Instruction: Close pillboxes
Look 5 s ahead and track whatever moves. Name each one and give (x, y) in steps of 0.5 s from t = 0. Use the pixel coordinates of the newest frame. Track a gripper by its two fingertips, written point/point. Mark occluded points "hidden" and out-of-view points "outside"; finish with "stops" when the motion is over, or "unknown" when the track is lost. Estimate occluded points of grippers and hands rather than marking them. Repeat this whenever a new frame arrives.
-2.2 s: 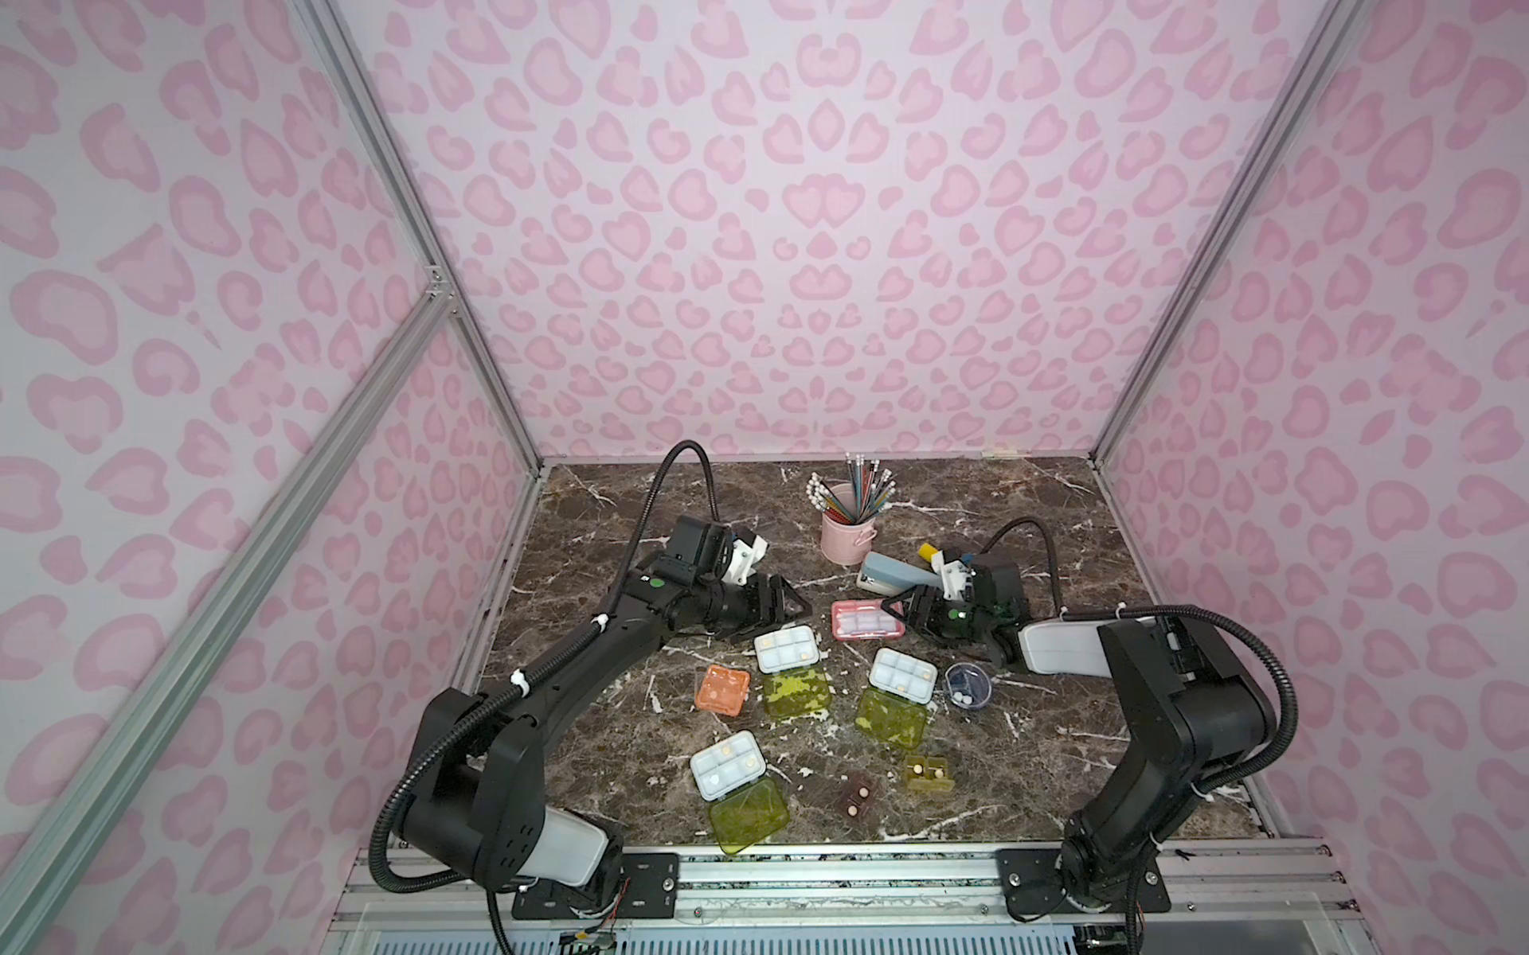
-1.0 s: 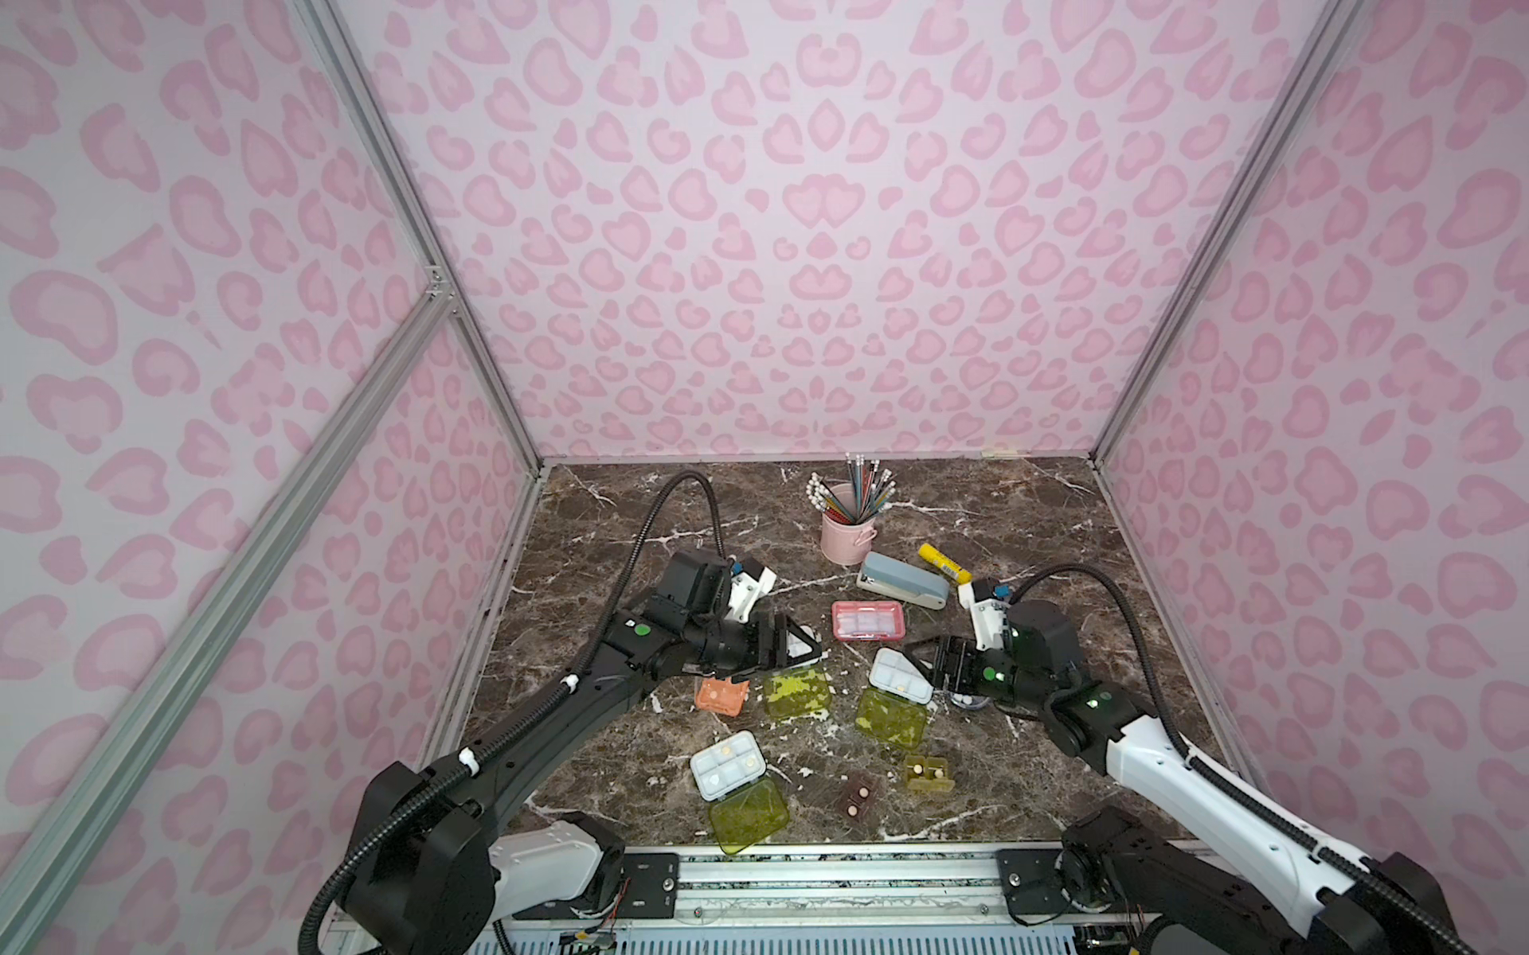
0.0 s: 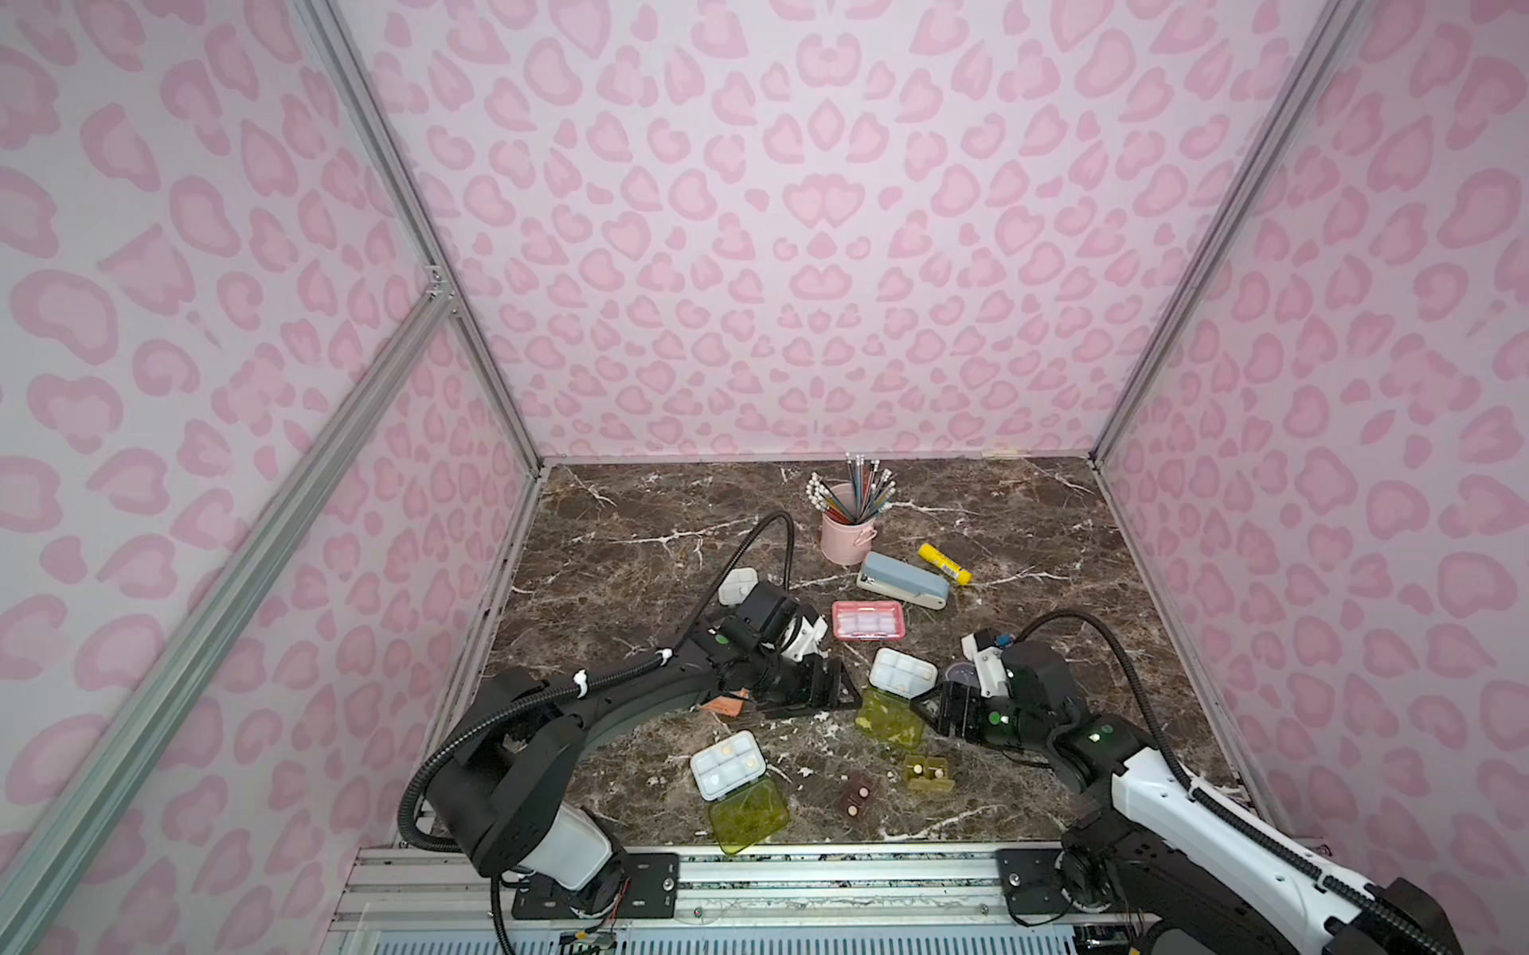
robot's left gripper: (817, 711)/(861, 704) (835, 705)/(882, 696) (837, 707)/(885, 699) (839, 712)/(886, 703) (853, 722)/(901, 715) (861, 720)/(906, 712) (870, 717)/(908, 709) (872, 712)/(910, 704) (864, 705)/(903, 699) (845, 697)/(884, 691) (841, 696)/(881, 689)
robot's right gripper: (912, 705)/(945, 715) (910, 705)/(941, 718) (904, 718)/(937, 730) (901, 726)/(932, 738) (894, 722)/(922, 735) (897, 721)/(925, 735) (898, 717)/(924, 730) (900, 711)/(922, 722) (896, 689)/(919, 701) (893, 676)/(917, 687) (893, 671)/(917, 682)

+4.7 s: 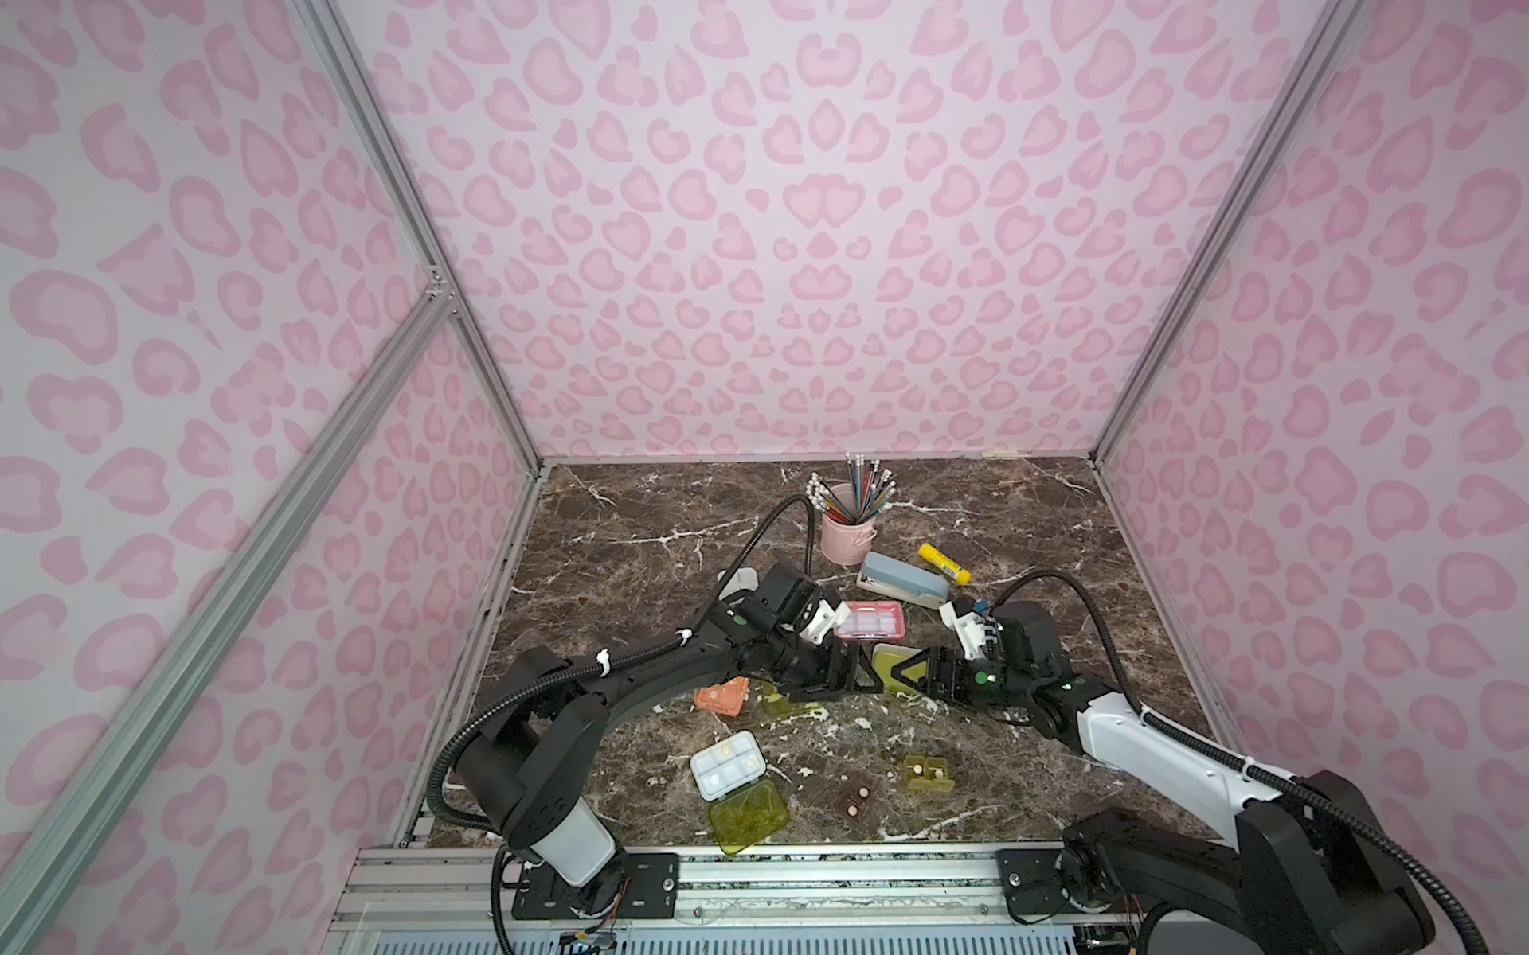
robot's left gripper: (842, 696)/(882, 689) (841, 697)/(881, 690) (841, 699)/(880, 691) (845, 692)/(885, 685) (856, 671)/(896, 663) (861, 662)/(900, 654) (859, 669)/(896, 661) (862, 673)/(894, 662) (860, 678)/(883, 669) stops
robot's right gripper: (893, 672)/(917, 683) (893, 671)/(918, 681) (896, 669)/(921, 680) (912, 655)/(945, 663) (910, 651)/(941, 658) (903, 657)/(935, 662) (894, 663)/(923, 669) stops

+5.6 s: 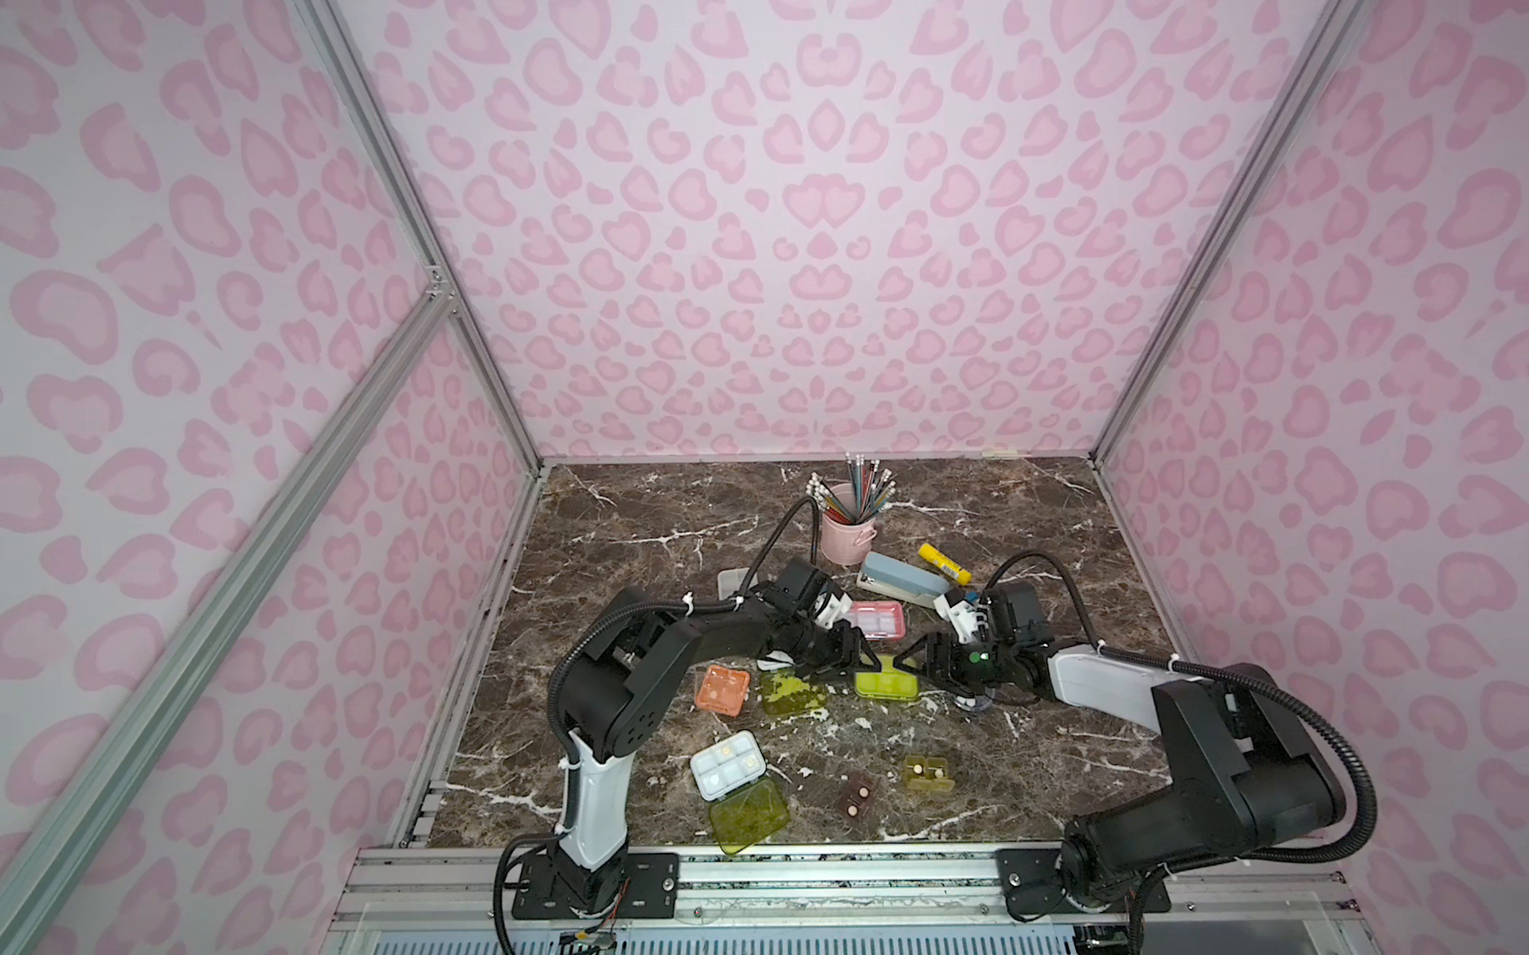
robot's left gripper: (856, 678)/(881, 668) (847, 675)/(877, 667) (841, 666)/(875, 659) (811, 672)/(851, 668) (805, 706)/(848, 709) (848, 728)/(892, 740) (851, 729)/(893, 742) (874, 732)/(911, 744) (883, 733)/(918, 743) (891, 736)/(925, 745) (899, 742)/(928, 751)
robot's right gripper: (895, 663)/(918, 675) (897, 659)/(920, 671) (898, 649)/(924, 659) (880, 662)/(907, 665) (878, 680)/(910, 680) (918, 718)/(948, 721) (929, 744)/(949, 747) (938, 772)/(945, 773) (944, 789)/(945, 789) stops

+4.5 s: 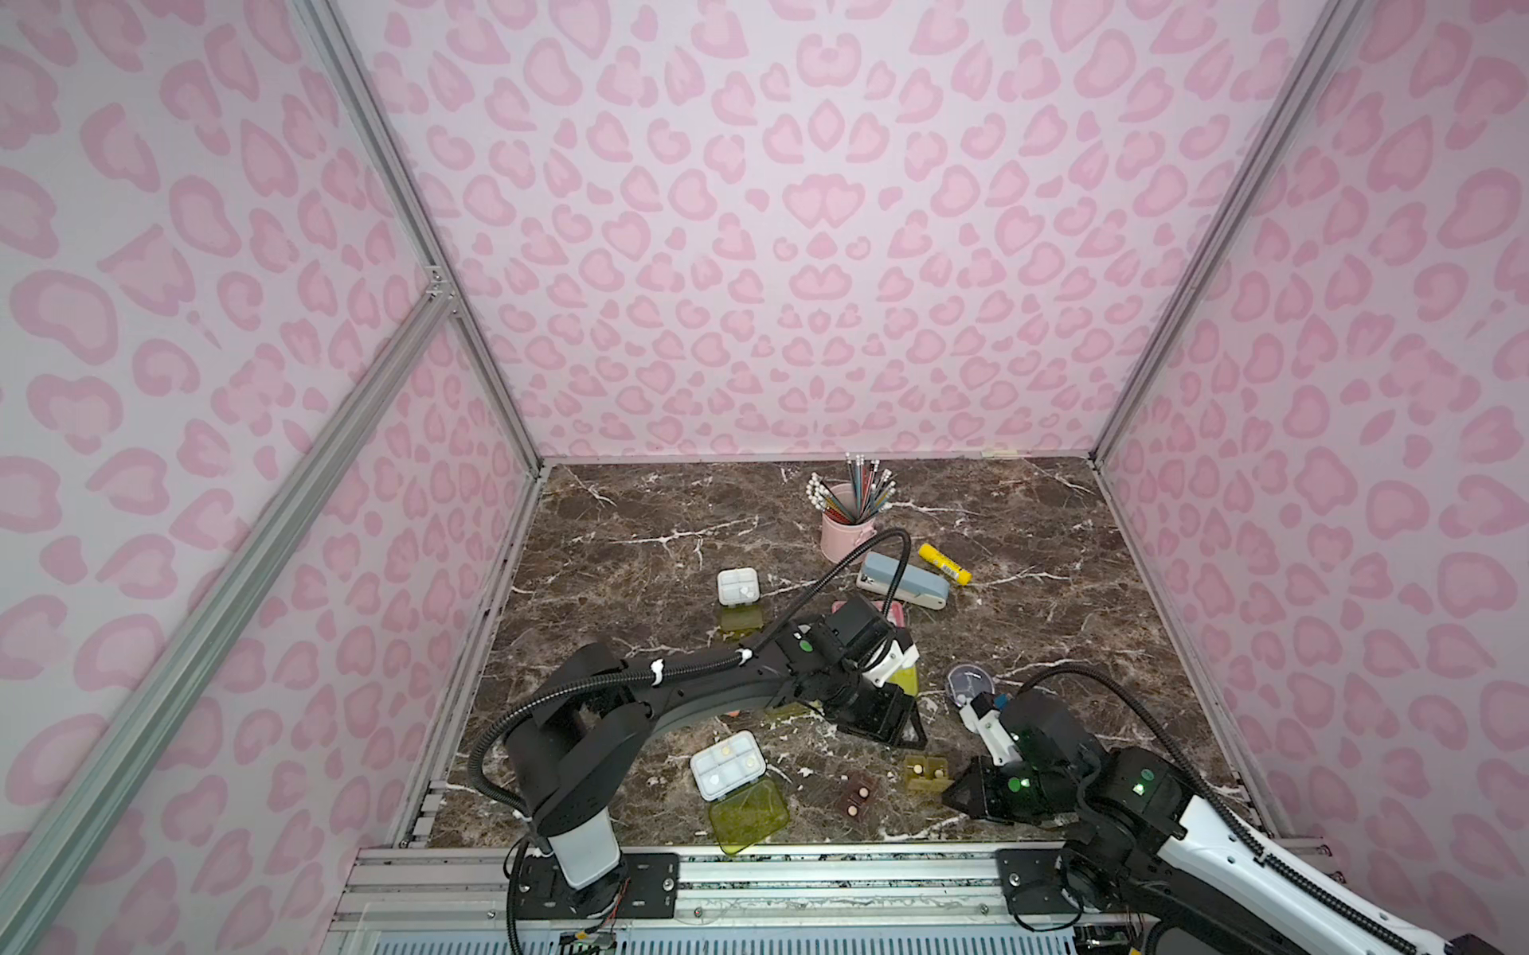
robot's right gripper: (944, 801)/(945, 801) (940, 790)/(941, 790) (940, 780)/(940, 781) (936, 772)/(937, 772) stops

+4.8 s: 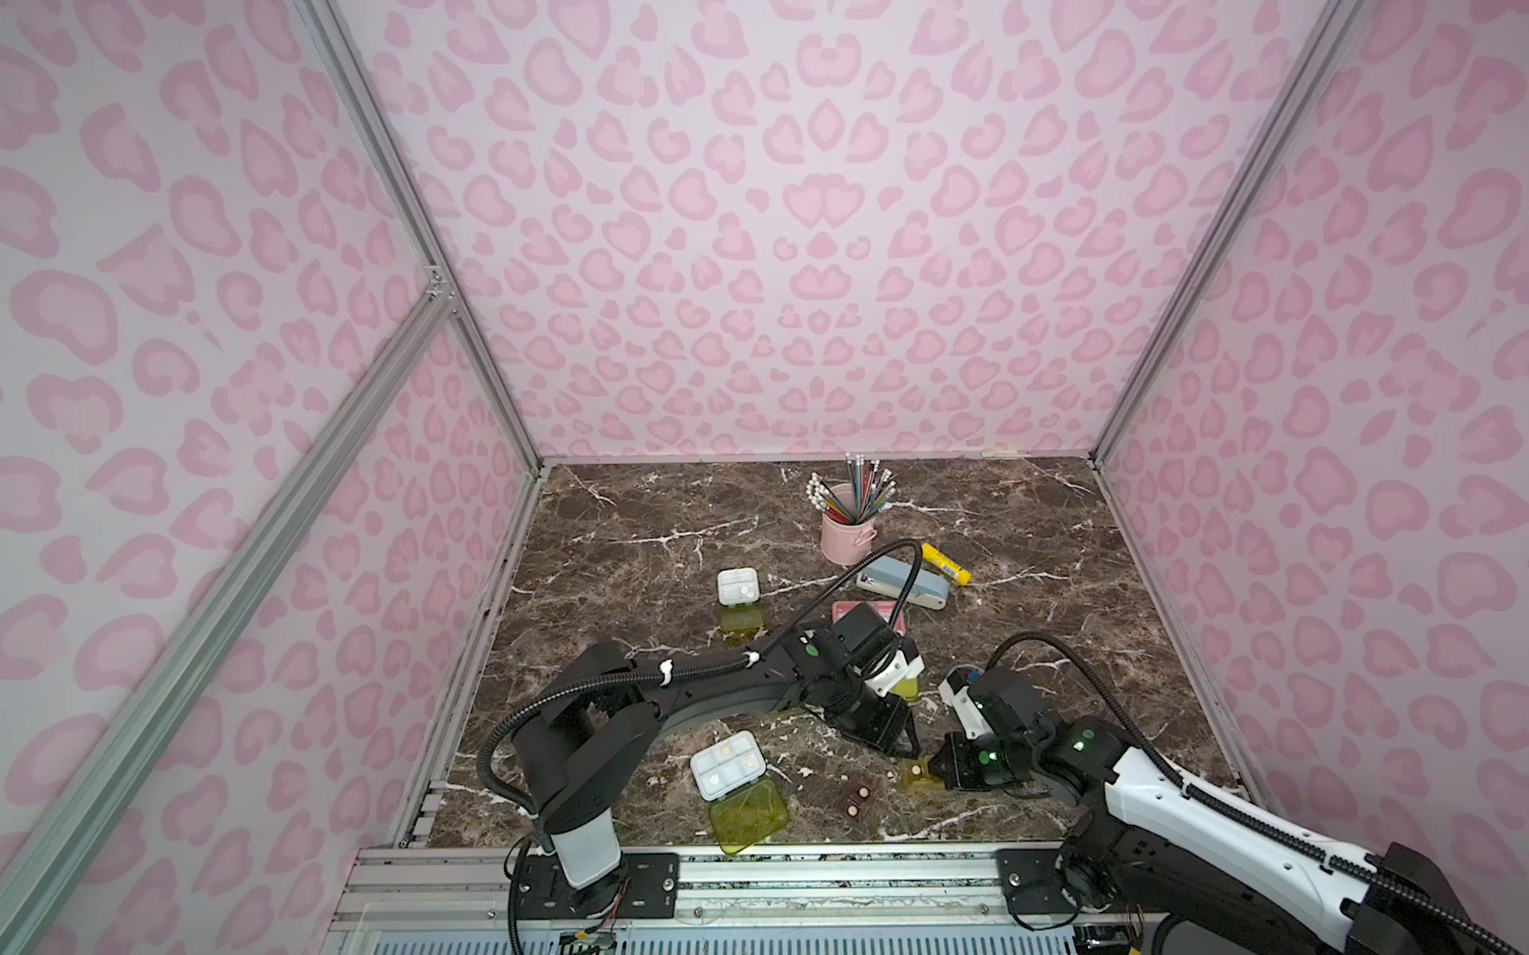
robot's left gripper: (896, 746)/(919, 755) (925, 775)/(927, 776) (925, 804)/(927, 805) (928, 804)/(930, 805) (929, 801)/(930, 802) (920, 791)/(921, 792) (915, 776)/(917, 777) stops

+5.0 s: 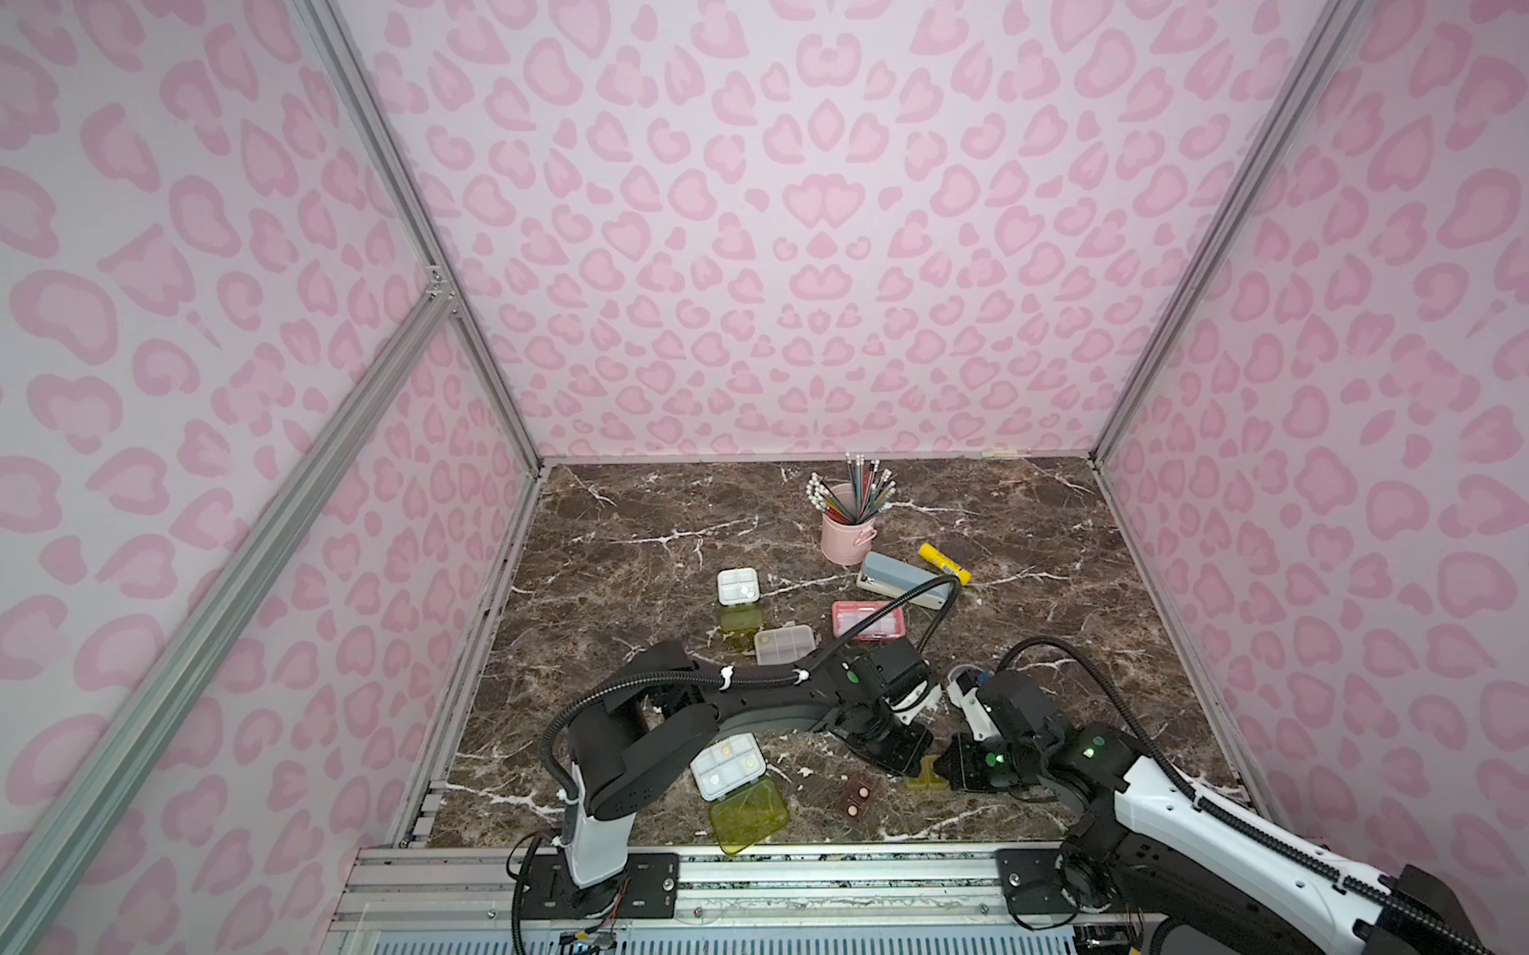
robot's left gripper: (917, 773)/(919, 774) (917, 774)/(919, 775) (918, 775)/(919, 776) (917, 774)/(918, 775) (908, 766)/(909, 767) (904, 734)/(905, 735) (843, 720)/(871, 732) (784, 758)/(821, 767) (802, 757)/(838, 759) (820, 758)/(849, 758) (819, 760)/(845, 760)
robot's right gripper: (937, 769)/(937, 769) (937, 769)/(937, 769) (936, 769)/(937, 769) (935, 769)/(936, 769) (934, 769)/(935, 769) (933, 757)/(934, 757) (920, 739)/(926, 740) (881, 772)/(906, 769) (876, 792)/(904, 787) (869, 803)/(897, 799) (856, 800)/(885, 794)

